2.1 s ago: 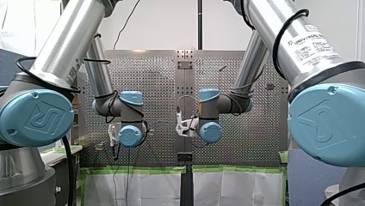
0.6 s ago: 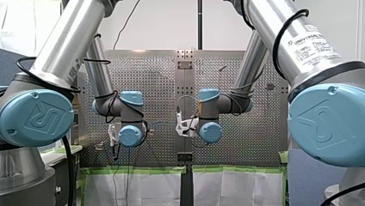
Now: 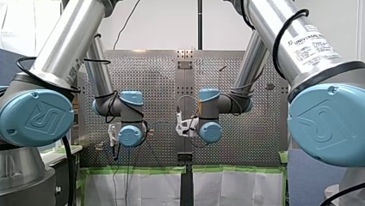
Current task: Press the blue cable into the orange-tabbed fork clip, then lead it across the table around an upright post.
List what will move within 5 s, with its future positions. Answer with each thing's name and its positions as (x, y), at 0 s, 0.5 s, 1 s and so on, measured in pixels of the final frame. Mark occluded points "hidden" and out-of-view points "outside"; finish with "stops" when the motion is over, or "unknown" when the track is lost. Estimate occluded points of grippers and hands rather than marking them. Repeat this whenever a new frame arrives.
blue cable: (128, 165) (128, 165) (127, 168) (127, 170) (126, 165) (123, 167) (120, 169) (118, 170) (115, 170) (115, 168) (117, 164)
robot's left gripper: (143, 126) (143, 126) (145, 131) (145, 131) (142, 125) (138, 130) (134, 135) (131, 142) (127, 146) (128, 143) (130, 142)
robot's right gripper: (196, 121) (196, 121) (190, 128) (193, 143) (199, 132) (193, 130) (186, 138) (190, 146) (190, 141) (192, 140) (196, 140)

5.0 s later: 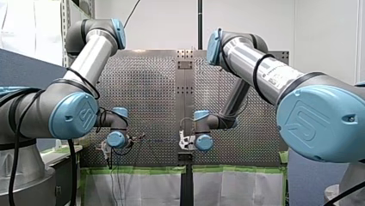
blue cable: (117, 164) (117, 160) (117, 159) (117, 159) (122, 160) (126, 160) (129, 160) stops
robot's left gripper: (130, 142) (129, 139) (128, 137) (129, 135) (127, 138) (130, 147) (127, 152) (133, 139) (133, 137) (134, 142) (136, 142)
robot's right gripper: (196, 140) (203, 138) (204, 133) stops

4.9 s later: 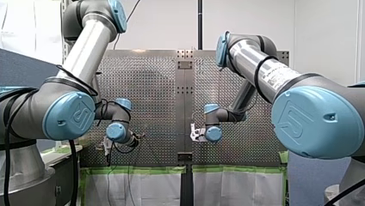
robot's left gripper: (135, 142) (141, 141) (148, 140) (148, 133) (150, 132) (151, 134) (150, 138) (152, 137) stops

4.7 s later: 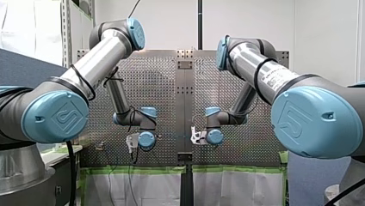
blue cable: (130, 162) (132, 161) (134, 159) (135, 157) (136, 154) (138, 151) (138, 149) (138, 146) (138, 144) (139, 142) (140, 140)
robot's left gripper: (152, 136) (152, 135) (160, 123) (164, 109) (166, 97) (168, 91) (168, 84) (172, 76) (175, 67) (180, 60) (183, 58)
robot's right gripper: (207, 137) (207, 137) (207, 127) (207, 112) (206, 96) (205, 83) (204, 73) (205, 60) (210, 57) (216, 52) (221, 49)

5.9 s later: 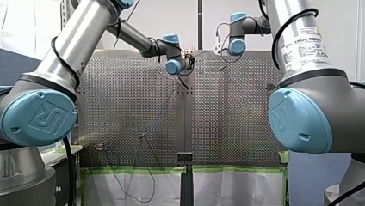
blue cable: (141, 137) (143, 135) (144, 133) (145, 133) (145, 133) (147, 132) (149, 131) (170, 132) (175, 132) (179, 131) (179, 128)
robot's left gripper: (192, 58) (198, 62) (201, 65) (198, 65) (200, 69) (201, 76) (200, 78) (198, 78) (196, 80) (190, 85) (184, 102)
robot's right gripper: (231, 49) (238, 51) (245, 54) (246, 61) (246, 74) (245, 88) (246, 99) (247, 104) (247, 106) (247, 110) (249, 123)

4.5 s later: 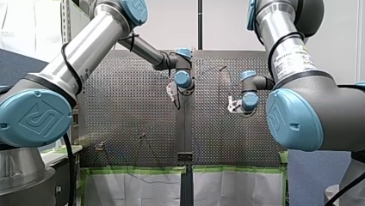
blue cable: (179, 131) (179, 128) (180, 124) (181, 121) (184, 118) (186, 114) (188, 113) (188, 113) (188, 113) (190, 113) (193, 116)
robot's left gripper: (190, 85) (184, 102) (177, 116) (173, 123) (173, 123) (172, 123) (172, 123) (172, 124) (171, 125) (162, 137) (155, 145)
robot's right gripper: (247, 110) (249, 123) (248, 133) (252, 147) (255, 161) (259, 172) (261, 177) stops

